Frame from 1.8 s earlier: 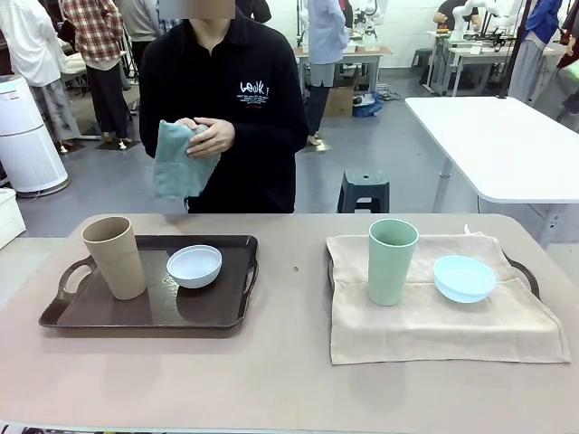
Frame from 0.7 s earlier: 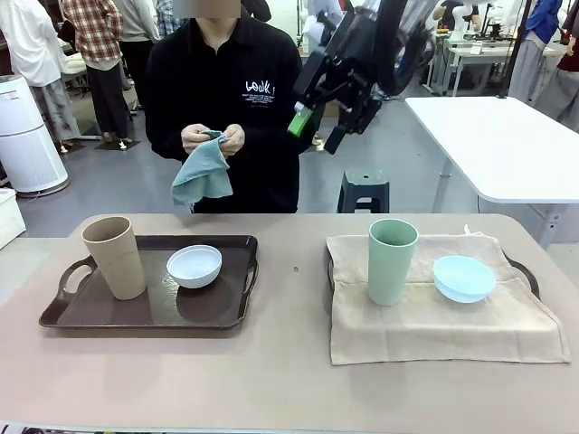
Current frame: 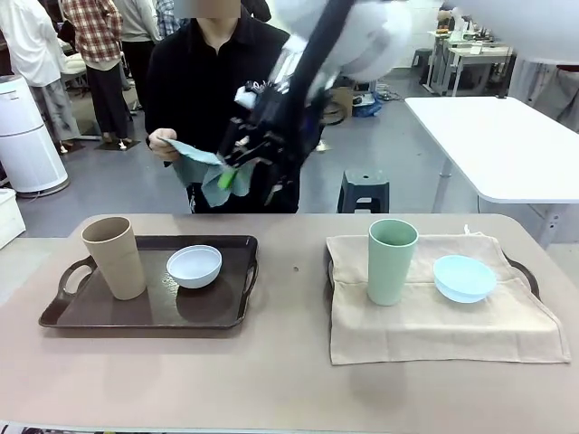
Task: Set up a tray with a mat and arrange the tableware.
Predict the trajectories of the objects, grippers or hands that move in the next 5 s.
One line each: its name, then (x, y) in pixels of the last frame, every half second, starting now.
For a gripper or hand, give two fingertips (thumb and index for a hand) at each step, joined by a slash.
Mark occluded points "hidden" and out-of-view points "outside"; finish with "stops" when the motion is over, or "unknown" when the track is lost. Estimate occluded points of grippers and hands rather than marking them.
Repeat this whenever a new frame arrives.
teal cloth mat: (210, 172) (220, 163) (211, 159) (203, 156) (212, 156) (218, 158) (217, 161) (203, 159) (208, 153) stops
hand on the left: (175, 136)/(175, 146) (154, 126)/(154, 137) (178, 108)/(178, 117) (203, 90)/(202, 98) (199, 95)/(201, 106) (189, 100)/(190, 109) (182, 101)/(182, 109) (195, 96)/(190, 104) (204, 108)/(199, 115) (203, 115)/(198, 122) (202, 120)/(198, 128)
hand on the right: (246, 156)/(244, 165) (284, 141)/(283, 152) (254, 117)/(250, 133) (223, 93)/(217, 115) (236, 102)/(230, 116) (246, 107)/(242, 118) (245, 110)/(242, 120) (217, 112)/(209, 120) (215, 113)/(206, 120) (214, 119)/(203, 127) (215, 123)/(203, 131)
robot's left gripper: outside outside outside outside/(9, 163) outside/(30, 181) (16, 215)/(47, 197) (46, 228)/(67, 210) (52, 238)/(72, 219) (52, 236)/(71, 217) (57, 244)/(77, 225) (83, 260)/(100, 238)
robot's right gripper: (261, 202)/(224, 189) (256, 196)/(220, 183) (231, 232)/(196, 219) (224, 228)/(190, 213) (232, 235)/(197, 234) (235, 240)/(200, 242) (242, 245)/(207, 248) (238, 246)/(203, 247) (238, 247)/(204, 248) (240, 253)/(205, 255) (239, 262)/(205, 262)

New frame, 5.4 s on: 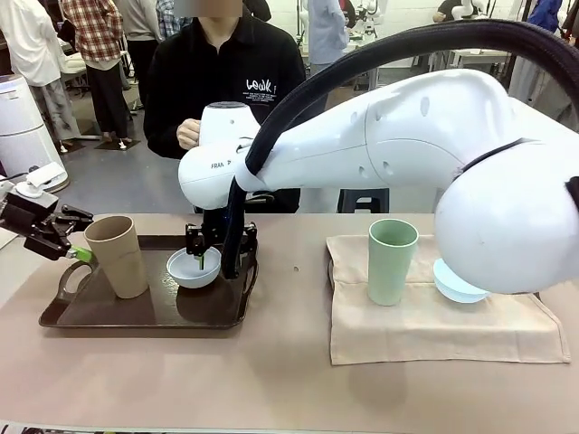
tall brown cup: (119, 256) (120, 256) (122, 257) (124, 256) (116, 244) (85, 191) (61, 150) (65, 156) (68, 162) stops
small white bowl: (194, 266) (194, 266) (194, 266) (192, 265) (187, 256) (183, 215) (180, 183) (178, 186) stops
teal cloth mat: (215, 161) (222, 169) (228, 171) (229, 169) (222, 172) (194, 193) (169, 219) (156, 262) (145, 297) stops
hand on the left: (203, 124)/(201, 132) (187, 123)/(182, 133) (169, 120)/(164, 132) (161, 114)/(157, 127) (153, 116)/(150, 127) (101, 158)/(98, 168) (59, 198)/(55, 208) (55, 229)/(52, 245) (63, 248)/(59, 268) (100, 231)/(94, 242) (114, 224)/(107, 231)
hand on the right: (223, 127)/(217, 136) (256, 127)/(253, 136) (287, 125)/(284, 134) (301, 120)/(298, 131) (292, 125)/(290, 137) (274, 161)/(269, 176) (257, 197)/(252, 214) (251, 231)/(252, 248) (248, 252)/(254, 269) (258, 231)/(261, 244) (262, 224)/(261, 233)
robot's left gripper: (91, 257)/(107, 235) (100, 266)/(119, 244) (115, 268)/(131, 250) (128, 263)/(133, 257) (113, 261)/(131, 242) (75, 195)/(92, 174) (58, 168)/(76, 146) (64, 177)/(81, 155) stops
robot's right gripper: (237, 265)/(203, 267) (234, 263)/(200, 264) (227, 263)/(202, 264) (222, 266)/(208, 267) (213, 260)/(212, 261) (208, 212)/(206, 213) (216, 182)/(214, 182) (213, 189)/(210, 189) stops

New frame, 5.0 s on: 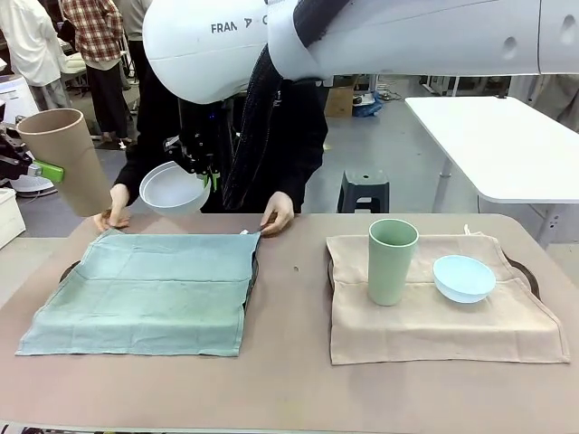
tall brown cup: (67, 161) (67, 161) (68, 162) (79, 178) (103, 214) (119, 235) (128, 239) (135, 240) (139, 242) stops
small white bowl: (175, 188) (175, 188) (177, 190) (185, 203) (198, 229) (200, 248) (197, 259) (198, 264) stops
hand on the left: (114, 224)/(107, 231) outside (208, 208)/(204, 215) outside outside outside outside outside outside outside outside
hand on the right: (262, 224)/(261, 233) (289, 205)/(290, 210) (302, 212)/(307, 218) outside outside outside outside outside outside outside outside
robot's left gripper: (63, 176)/(80, 154) (63, 176)/(80, 154) (63, 176)/(80, 154) (79, 199)/(92, 179) (112, 243)/(122, 223) (114, 247)/(126, 227) (124, 255)/(137, 234) (135, 252)/(144, 231) (136, 256)/(145, 234) (123, 265)/(131, 244) (83, 263)/(86, 245)
robot's right gripper: (211, 187)/(209, 188) (211, 187)/(209, 188) (211, 187)/(209, 188) (227, 211)/(225, 211) (230, 243)/(228, 243) (230, 243)/(228, 244) (222, 258)/(221, 259) (225, 260)/(223, 260) (235, 261)/(215, 264) (244, 258)/(218, 262) (256, 223)/(218, 228)

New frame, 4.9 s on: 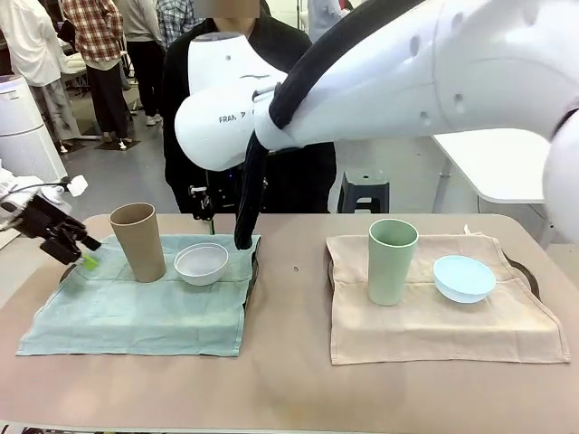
robot's left gripper: (95, 267)/(99, 248) (32, 228)/(20, 210) (29, 176)/(3, 163) (22, 190)/outside (24, 189)/outside (29, 189)/(3, 179) (51, 152)/(36, 171) (49, 143)/(38, 171) (32, 130)/(37, 176) (23, 124)/(33, 174) outside/(17, 191)
robot's right gripper: (251, 227)/(214, 232) (285, 200)/(243, 207) (291, 172)/(245, 179) (292, 172)/(246, 179) (291, 172)/(245, 180) (300, 166)/(253, 169) (400, 135)/(352, 110) (400, 118)/(361, 82) (531, 145)/(504, 101) (545, 155)/(519, 107) outside

